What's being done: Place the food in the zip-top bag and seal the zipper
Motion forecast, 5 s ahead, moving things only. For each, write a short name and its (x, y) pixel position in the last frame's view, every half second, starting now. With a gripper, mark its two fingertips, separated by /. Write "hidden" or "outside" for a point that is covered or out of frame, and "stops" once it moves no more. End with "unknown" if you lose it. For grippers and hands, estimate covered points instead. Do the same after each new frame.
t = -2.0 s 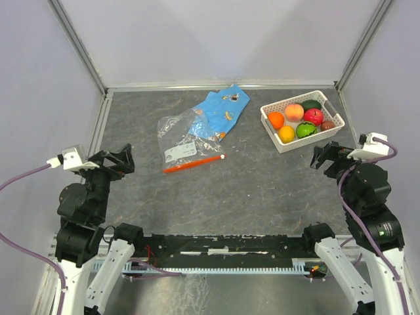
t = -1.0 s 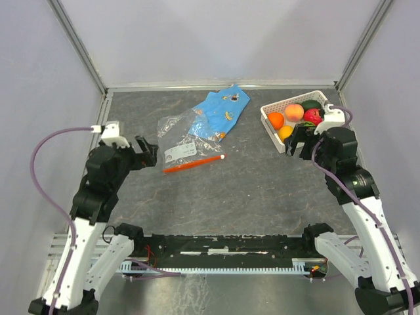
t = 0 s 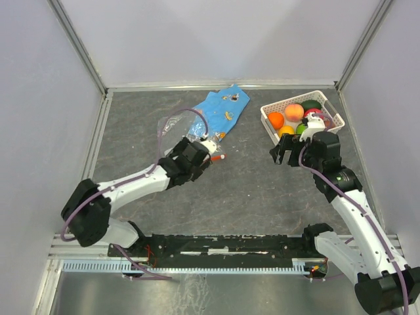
clear zip-top bag with orange zipper: (188, 140) (188, 140) (188, 140) (188, 138) (188, 136) (187, 134) (186, 132) (194, 145) (195, 148) (199, 149) (203, 149)
robot's left gripper: (176, 153)/(191, 167) (182, 154)/(192, 167) (184, 155)/(191, 166) (186, 155)/(190, 161) (189, 156)/(192, 160) (189, 152)/(189, 152) (191, 141)/(191, 141) (197, 146)/(197, 146) (202, 146)/(202, 146) (204, 145)/(204, 145) (201, 148)/(201, 148)
robot's right gripper: (271, 151)/(292, 150) (271, 152)/(292, 151) (272, 153)/(293, 152) (273, 153)/(294, 152) (272, 156)/(293, 155) (271, 157)/(292, 156) (264, 155)/(283, 154) (245, 146)/(261, 147) (216, 152)/(232, 152) (207, 147)/(220, 148) (217, 150)/(217, 150)

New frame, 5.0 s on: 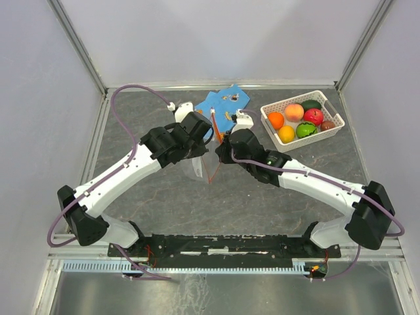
clear zip-top bag with orange zipper: (203, 149) (204, 150) (203, 150) (200, 151) (195, 151) (192, 150) stops
white plastic basket: (303, 121) (303, 121) (303, 121) (303, 121) (303, 121) (303, 121) (302, 122) (296, 133) (293, 138) stops
green striped toy melon: (306, 130) (306, 130) (306, 130) (306, 130) (306, 130) hidden (305, 131) (300, 144) (298, 148) stops
orange: (275, 120) (275, 120) (275, 120) (275, 120) hidden hidden hidden (269, 133) (266, 140) stops
peach: (294, 112) (294, 112) (294, 112) (294, 112) (294, 112) hidden hidden hidden hidden (282, 129) (282, 129)
yellow lemon: (286, 134) (286, 134) (286, 134) (286, 134) hidden (286, 134) (286, 134) hidden (278, 154) stops
dark green avocado: (311, 106) (311, 106) (311, 106) (311, 106) (311, 106) (311, 106) (310, 106) (301, 115) (298, 119) hidden hidden
small brown fruit: (327, 126) (327, 126) (327, 126) (327, 126) (327, 126) (327, 126) (327, 127) (324, 131) hidden (318, 140) hidden
robot's left gripper: (201, 148)/(201, 148) (203, 155)/(209, 154) (187, 148)/(187, 148) (181, 152)/(181, 152) (184, 147)/(184, 147) (184, 143)/(184, 143) (182, 142)/(182, 142) (182, 142)/(182, 142) (185, 142)/(185, 142) (188, 143)/(188, 143) (189, 144)/(189, 144)
robot's right gripper: (217, 150)/(217, 150) (218, 152)/(218, 152) (226, 153)/(226, 153) (226, 151)/(231, 151) (236, 144)/(254, 139) (263, 136)/(284, 135) (263, 141)/(282, 140) (259, 161)/(278, 161) (266, 150)/(287, 149) (288, 141)/(311, 141) (289, 145)/(310, 145)

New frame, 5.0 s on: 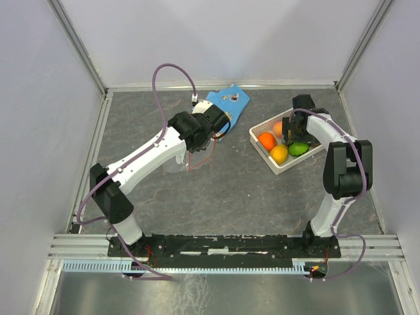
clear zip-top bag with orange zipper: (190, 150) (190, 150) (192, 150) (200, 149) (213, 148) (217, 148) (219, 153) (216, 161) (216, 165) (218, 164) (210, 166)
green striped toy melon: (299, 148) (298, 149) (296, 145) (290, 136) (269, 130) (249, 132) (241, 145) (241, 154) (244, 160) (245, 160) (238, 167)
robot's left gripper: (189, 144)/(189, 144) (189, 144)/(189, 144) (191, 144)/(191, 144) (201, 143)/(201, 143) (216, 142)/(216, 142) (221, 142)/(221, 142) (221, 143)/(221, 143) (231, 154)/(231, 154) (234, 152)/(234, 152) (235, 156)/(235, 156) (227, 160)/(227, 160)
robot's right gripper: (289, 145)/(310, 145) (288, 146)/(308, 147) (288, 140)/(308, 141) (284, 128)/(303, 132) (259, 122)/(277, 124) (235, 124)/(249, 126) (233, 140)/(247, 141) (231, 146)/(246, 149) (231, 153)/(249, 157) (234, 155)/(252, 150) (224, 168)/(237, 157)

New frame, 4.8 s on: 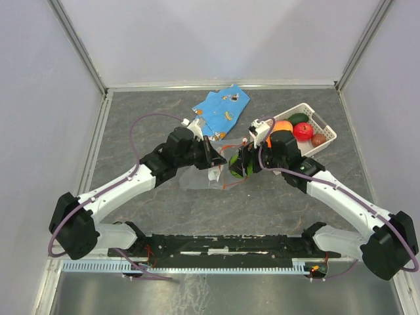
clear zip-top bag with orange zipper: (214, 166) (202, 167) (203, 167) (213, 173) (224, 180) (234, 176) (207, 162) (188, 161) stops
green striped toy melon: (240, 166) (235, 168) (233, 170) (233, 175) (233, 181) (242, 186) (208, 169) (186, 166) (185, 171) stops
robot's left gripper: (226, 161)/(226, 161) (228, 160)/(228, 160) (233, 159)/(233, 159) (239, 161)/(239, 161) (239, 166)/(239, 166) (227, 164)/(227, 164) (207, 144)/(207, 144) (183, 144)/(183, 144) (188, 150)/(188, 150) stops
robot's right gripper: (230, 167)/(244, 157) (218, 170)/(229, 157) (216, 174)/(227, 160) (223, 178)/(232, 159) (224, 177)/(236, 159) (230, 164)/(244, 145) (235, 143)/(256, 130) (256, 131)/(278, 127) (264, 137)/(283, 140) (256, 141)/(274, 145) (255, 143)/(271, 146)

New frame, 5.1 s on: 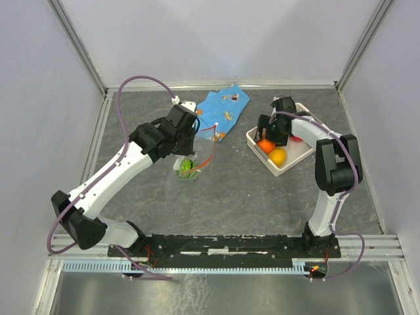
clear zip-top bag with orange zipper: (190, 162) (193, 163) (199, 164) (199, 168) (196, 171) (199, 174) (201, 176) (201, 174) (201, 172) (204, 172) (211, 170)
green striped toy melon: (188, 169) (191, 169) (201, 170) (202, 172) (190, 175) (190, 179) (189, 182) (189, 180) (189, 179) (197, 182) (213, 185)
orange: (266, 145) (267, 136) (246, 137) (214, 142) (217, 157) (213, 165) (209, 171) (207, 170) (205, 169) (211, 170) (221, 167)
robot's left gripper: (190, 148)/(190, 148) (192, 148)/(192, 148) (196, 148)/(196, 148) (201, 151)/(201, 151) (200, 153)/(200, 153) (205, 156)/(205, 156) (207, 157)/(207, 157) (203, 156)/(203, 156) (203, 157)/(203, 157) (199, 159)/(199, 159) (196, 162)/(196, 162)
robot's right gripper: (255, 142)/(271, 145) (261, 130)/(278, 132) (234, 133)/(251, 129) (202, 146)/(216, 136) (205, 158)/(220, 150) (205, 153)/(223, 151) (207, 153)/(228, 155) (212, 148)/(234, 146) (226, 160)/(238, 159) (223, 153)/(223, 153) (227, 152)/(229, 152)

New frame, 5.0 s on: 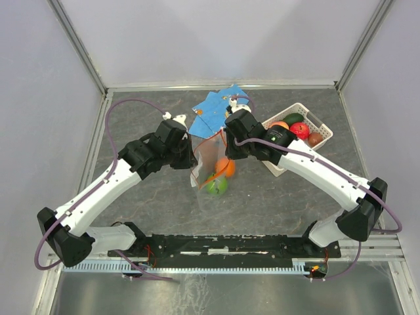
clear zip-top bag with orange zipper: (213, 171) (191, 167) (190, 167) (187, 165) (186, 165) (185, 165) (187, 167) (187, 166) (189, 167) (189, 169) (186, 170)
green striped toy melon: (217, 185) (180, 182) (184, 182) (182, 179) (181, 179) (179, 180) (181, 182) (180, 181) (183, 182) (184, 183) (181, 181)
orange: (225, 167) (186, 165) (192, 166) (189, 164) (191, 163) (186, 163) (191, 166) (190, 165) (192, 167) stops
peach: (278, 130) hidden (278, 130) (278, 130) (278, 131) (278, 130) (282, 123) (261, 129) (229, 141) (204, 152) (201, 166)
robot's left gripper: (197, 162)/(197, 162) (193, 152)/(193, 152) (185, 152)/(185, 152) (179, 149)/(179, 149) (177, 148)/(177, 148) (178, 148)/(178, 148) (178, 149)/(178, 149) (178, 149)/(178, 149) (181, 150)/(181, 150) (187, 151)/(187, 151) (194, 154)/(194, 154)
robot's right gripper: (227, 153)/(228, 152) (233, 141)/(248, 138) (262, 133)/(279, 133) (271, 133)/(292, 133) (269, 129)/(288, 128) (269, 130)/(287, 128) (273, 124)/(293, 123) (248, 130)/(269, 125) (216, 145)/(235, 137) (193, 163)/(209, 153) (187, 177)/(202, 168)

